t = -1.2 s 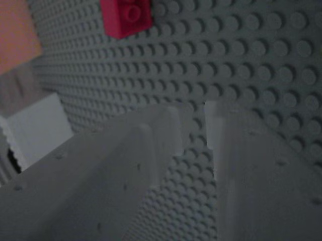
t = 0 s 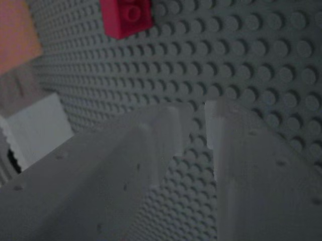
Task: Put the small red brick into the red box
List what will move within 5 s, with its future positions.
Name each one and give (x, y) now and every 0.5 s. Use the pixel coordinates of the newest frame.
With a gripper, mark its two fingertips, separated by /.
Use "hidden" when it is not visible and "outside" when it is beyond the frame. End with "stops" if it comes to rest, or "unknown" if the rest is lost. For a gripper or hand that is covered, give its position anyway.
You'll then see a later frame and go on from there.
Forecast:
small red brick: (124, 0) (124, 0) (124, 0) (153, 33) (181, 66) (198, 94) (169, 101) (164, 111) (174, 124) (194, 124) (221, 117)
gray robot gripper: (191, 113)/(207, 111) (191, 113)/(207, 111) (191, 113)/(207, 111) (149, 113)/(207, 111) (107, 113)/(207, 111) (72, 113)/(207, 111) (66, 113)/(207, 111) (90, 113)/(207, 111) (135, 113)/(207, 111) (148, 113)/(207, 111) (141, 113)/(207, 111)

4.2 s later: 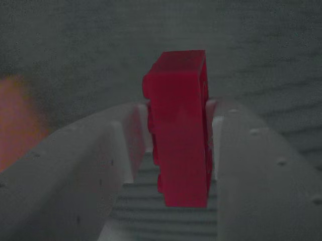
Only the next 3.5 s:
small red brick: (178, 129) (204, 121) (231, 114) (258, 106) hidden hidden hidden hidden
gray robot gripper: (152, 113)/(207, 111) (145, 113)/(207, 111) (138, 113)/(207, 111) (130, 112)/(207, 111) (190, 113)/(207, 111) stops

